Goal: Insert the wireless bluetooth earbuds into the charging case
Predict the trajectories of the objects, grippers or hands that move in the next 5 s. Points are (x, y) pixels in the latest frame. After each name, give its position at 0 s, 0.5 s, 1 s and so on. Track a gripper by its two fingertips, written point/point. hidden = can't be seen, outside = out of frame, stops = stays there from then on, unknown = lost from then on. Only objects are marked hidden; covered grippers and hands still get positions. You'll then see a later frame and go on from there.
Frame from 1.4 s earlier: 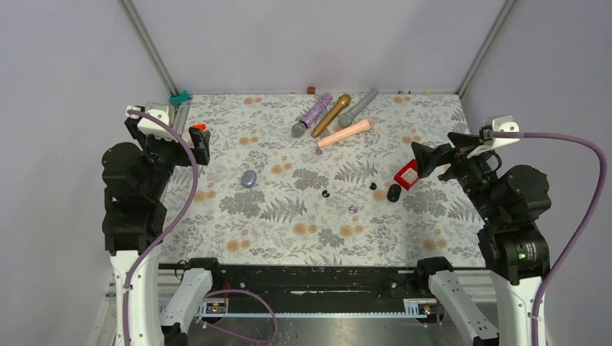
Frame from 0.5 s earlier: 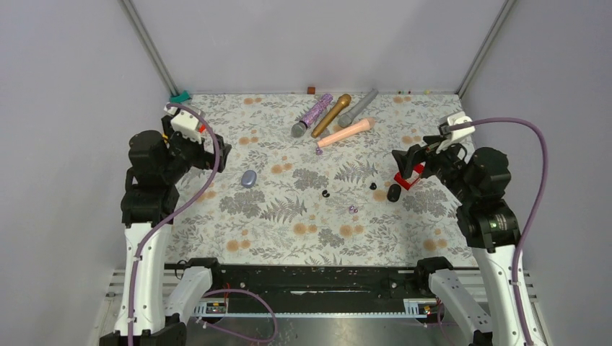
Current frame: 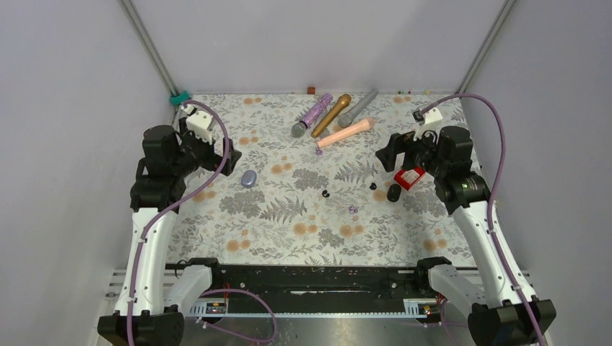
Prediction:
black charging case: (394, 193) (394, 193) (394, 193) (394, 193) (394, 193) (394, 193) (394, 193) (395, 192) (396, 192) (372, 181) (340, 166)
robot's left gripper: (214, 139)/(241, 152) (223, 142)/(248, 156) (230, 145)/(255, 160) (220, 155)/(247, 171) stops
robot's right gripper: (377, 152)/(401, 144) (376, 152)/(399, 148) (375, 153)/(397, 149) (384, 171)/(406, 167) (392, 197)/(410, 194) (391, 195)/(408, 195) (389, 194)/(405, 195) (392, 193)/(403, 194) (391, 192)/(402, 193) (386, 189)/(397, 189) (352, 162)/(363, 160)

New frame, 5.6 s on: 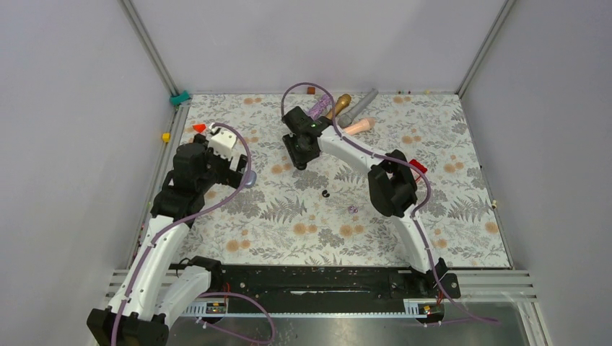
black charging case: (300, 163) (296, 174) (295, 176) (293, 176) (293, 176) (293, 176) (293, 176) (293, 177) (293, 175) (294, 167) (295, 163)
robot's left gripper: (214, 154)/(243, 167) (215, 154)/(243, 167) (215, 154)/(243, 167) (228, 153)/(254, 168) (270, 146)/(283, 169) (285, 161)/(291, 183) (288, 166)/(293, 186) (291, 172)/(295, 188) (291, 173)/(296, 187) (291, 145)/(298, 163) (296, 154)/(303, 172)
robot's right gripper: (296, 165)/(306, 161) (291, 176)/(300, 172) (285, 181)/(302, 172) (296, 164)/(315, 159) (322, 155)/(338, 146) (339, 138)/(354, 133) (344, 134)/(357, 130) (347, 130)/(360, 127) (350, 127)/(362, 126) (353, 122)/(361, 128) (315, 149)/(323, 151)

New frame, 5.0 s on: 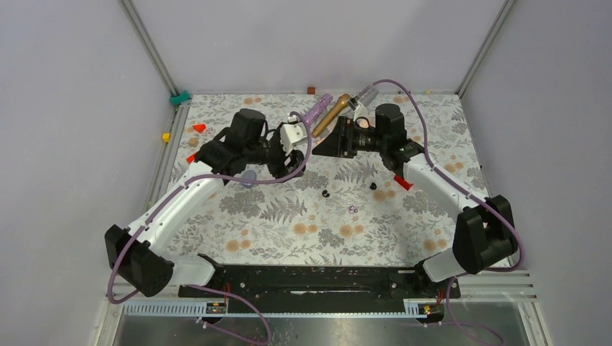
black charging case: (295, 163) (297, 166) (300, 168) (303, 169) (308, 170) (314, 169) (313, 174) stops
robot's left gripper: (296, 155)/(303, 173) (299, 161)/(306, 179) (301, 163)/(308, 181) (301, 160)/(309, 181) (299, 160)/(307, 187) (306, 172)/(306, 193) (312, 181)/(311, 190) (314, 182)/(313, 188) (315, 183)/(315, 188) stops
robot's right gripper: (313, 151)/(322, 152) (302, 167)/(312, 165) (300, 172)/(305, 170) (301, 171)/(305, 169) (306, 170)/(308, 167) (317, 176)/(318, 171) (317, 181)/(318, 175) stops

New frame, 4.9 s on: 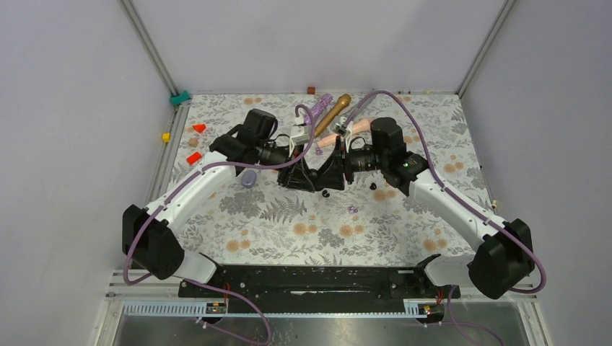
black charging case: (313, 176) (316, 177) (308, 169) (299, 162) (289, 167) (286, 167) stops
robot's left gripper: (316, 185)/(316, 189) (317, 184)/(317, 189) (317, 186)/(317, 191) (298, 171)/(298, 176) (285, 176)/(285, 182) stops
robot's right gripper: (314, 184)/(316, 174) (319, 181)/(323, 168) (325, 175)/(330, 160) (347, 156)/(360, 143) (371, 175)/(377, 178) (379, 187)/(383, 190) (379, 185)/(384, 187) (376, 184)/(379, 184) (368, 183)/(370, 184) (352, 184)/(354, 184) (357, 177)/(365, 177)

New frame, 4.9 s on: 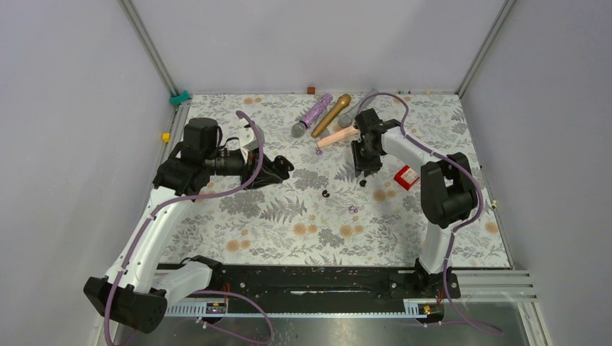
black earbud: (362, 183) (362, 183) (350, 176) (329, 166) (322, 175) stops
robot's right gripper: (357, 176)/(365, 175) (361, 184)/(369, 183) (357, 186)/(362, 186) (327, 169)/(331, 168) (319, 178)/(324, 176) (320, 179)/(328, 174) (315, 187)/(323, 183) (316, 189)/(324, 186) (309, 182)/(317, 179) (311, 182)/(320, 178) (317, 185)/(325, 181)

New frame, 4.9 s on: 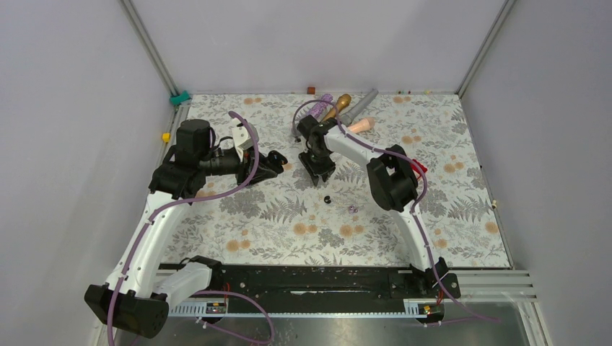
robot's right gripper: (316, 185)/(324, 181) (322, 182)/(331, 178) (324, 181)/(332, 176) (319, 185)/(328, 180) (320, 183)/(328, 179) (323, 180)/(332, 175) (328, 176)/(336, 171) stops

